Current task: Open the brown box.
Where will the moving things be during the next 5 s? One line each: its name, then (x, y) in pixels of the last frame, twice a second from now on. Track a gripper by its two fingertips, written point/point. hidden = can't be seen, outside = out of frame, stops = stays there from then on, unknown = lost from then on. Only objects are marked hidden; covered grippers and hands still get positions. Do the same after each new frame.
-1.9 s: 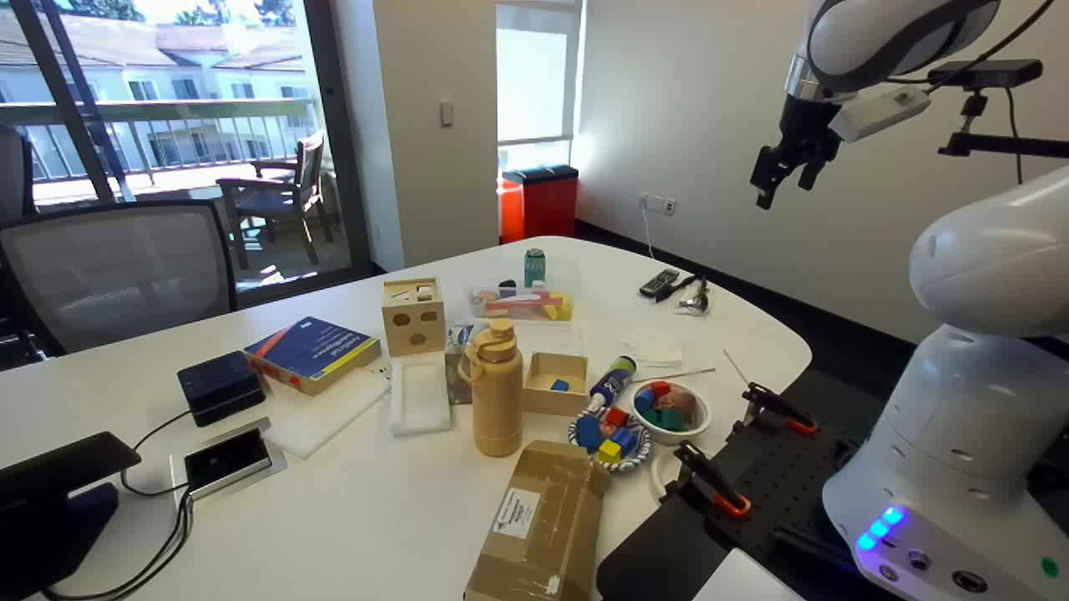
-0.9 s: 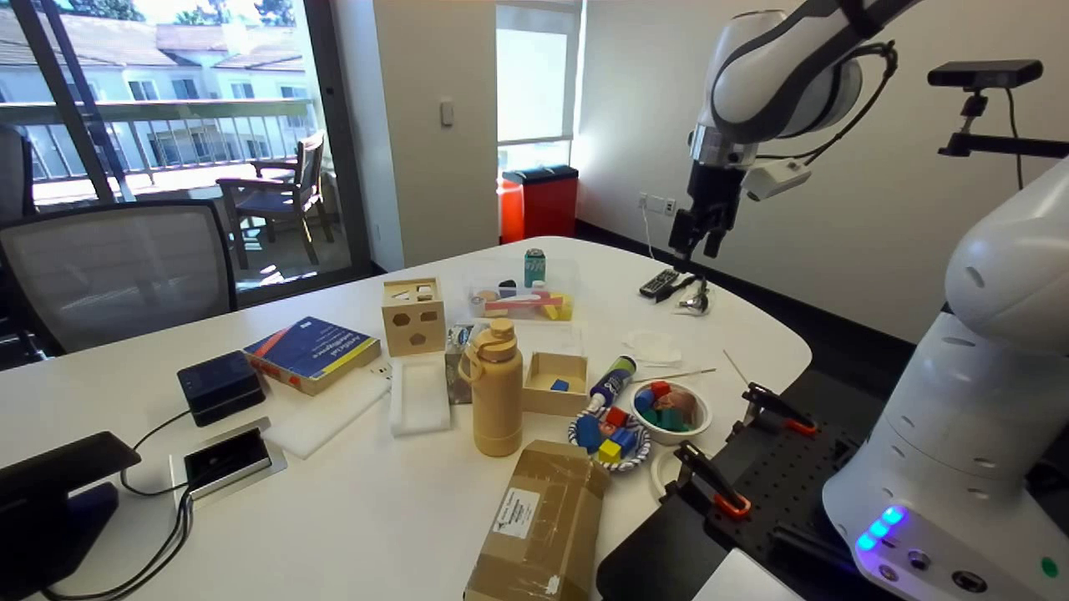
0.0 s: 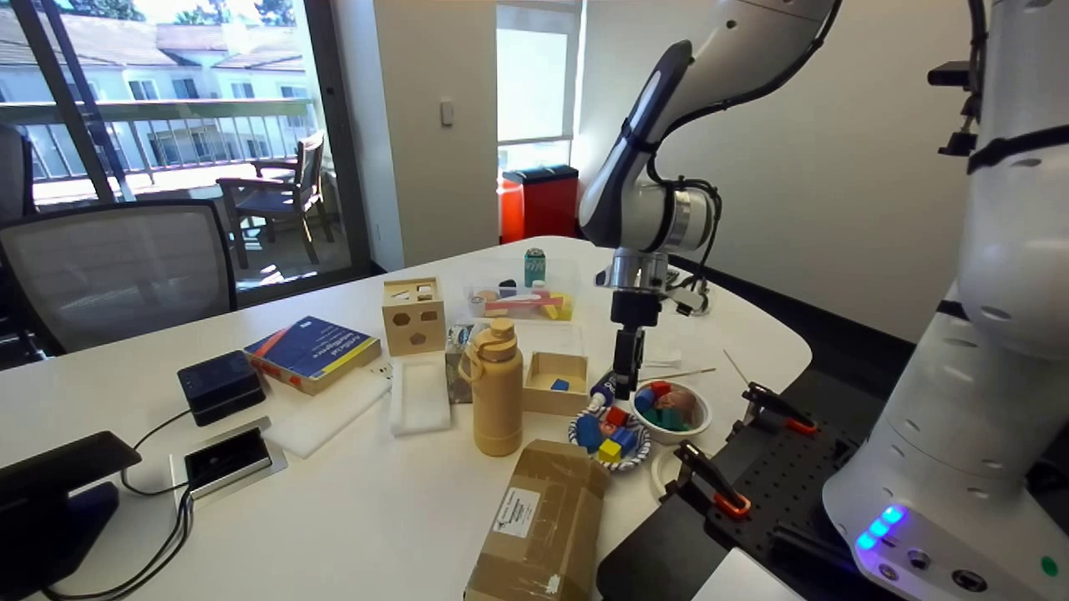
brown cardboard box: (540, 528) (540, 528) (540, 528) (538, 530) (536, 533) (537, 538) (534, 539) (524, 538) (509, 537) (496, 536) (484, 536)
gripper: (630, 390)/(623, 399) (621, 431)/(614, 436) (605, 451)/(597, 453) (596, 460)/(587, 461) (596, 467)/(587, 466) (601, 473)/(594, 468) (598, 468)/(596, 457) (584, 466)/(585, 447) (560, 453)/(562, 429) (521, 434)/(520, 412) (493, 430)/(486, 412)

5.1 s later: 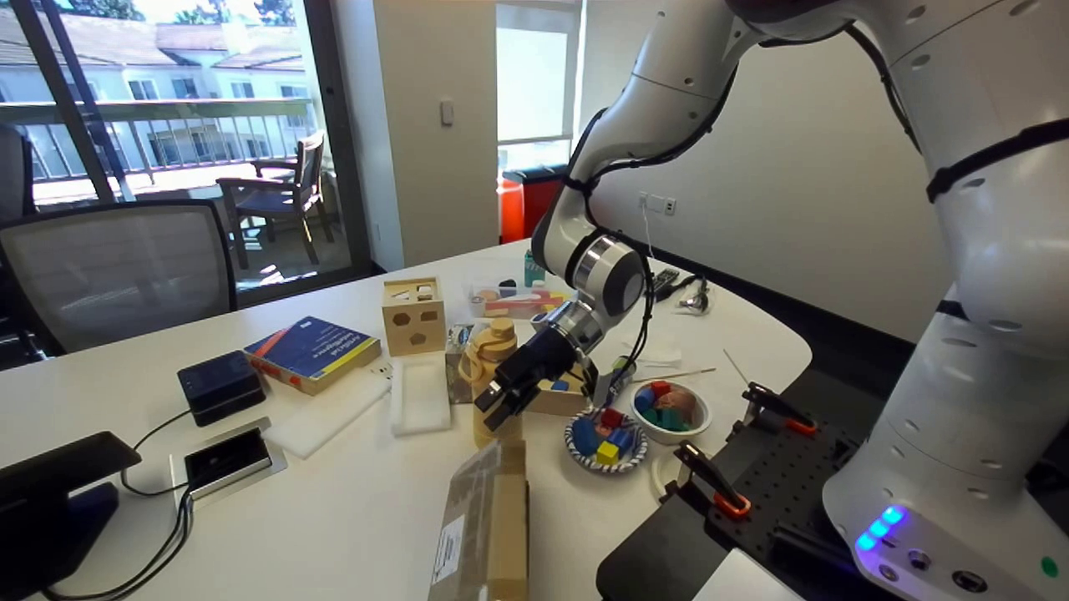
gripper: (490, 428)/(482, 412) (479, 430)/(463, 424) (541, 440)/(516, 445) (578, 475)/(554, 475) (566, 480)/(540, 473) (551, 503)/(524, 495) (538, 514)/(512, 502) (534, 511)/(513, 498) (525, 499)/(511, 488) (500, 489)/(489, 478) (470, 485)/(460, 476)

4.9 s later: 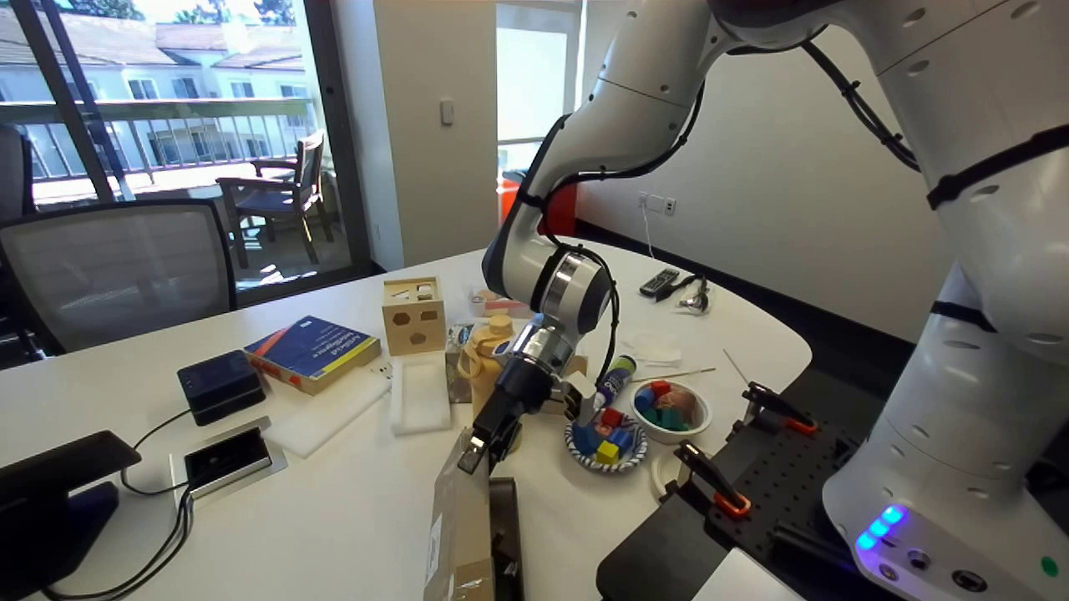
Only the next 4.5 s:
brown cardboard box: (474, 536) (467, 539) (453, 539) (444, 544) (435, 549) (444, 550) (458, 547) (467, 545) (476, 542) (486, 538)
gripper: (478, 484)/(468, 474) (443, 481)/(430, 480) (411, 474)/(397, 487) (393, 496)/(376, 519) (371, 521)/(351, 556) (379, 540)/(359, 584) (402, 534)/(383, 578) (407, 531)/(386, 575) (429, 528)/(413, 572) (447, 510)/(436, 551)

